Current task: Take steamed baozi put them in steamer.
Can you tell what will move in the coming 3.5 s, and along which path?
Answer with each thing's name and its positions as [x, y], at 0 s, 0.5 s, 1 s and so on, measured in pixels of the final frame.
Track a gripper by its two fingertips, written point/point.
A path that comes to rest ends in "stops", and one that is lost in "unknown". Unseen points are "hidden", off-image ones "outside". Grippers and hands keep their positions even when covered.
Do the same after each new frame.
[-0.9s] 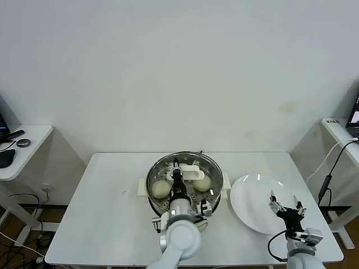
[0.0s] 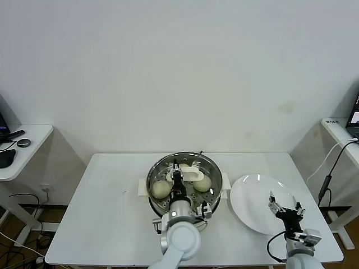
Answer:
robot's left gripper: [176, 160]/[176, 162] [176, 159]/[176, 161] [176, 160]/[176, 162] [180, 162]/[182, 169] [169, 161]/[179, 178] [125, 174]/[147, 187] [100, 209]/[127, 214] [94, 224]/[121, 227]
robot's right gripper: [296, 197]/[275, 191] [295, 196]/[274, 190] [295, 196]/[274, 190] [294, 197]/[273, 191] [290, 198]/[269, 194] [275, 202]/[254, 200] [271, 212]/[249, 213] [270, 218]/[247, 220]

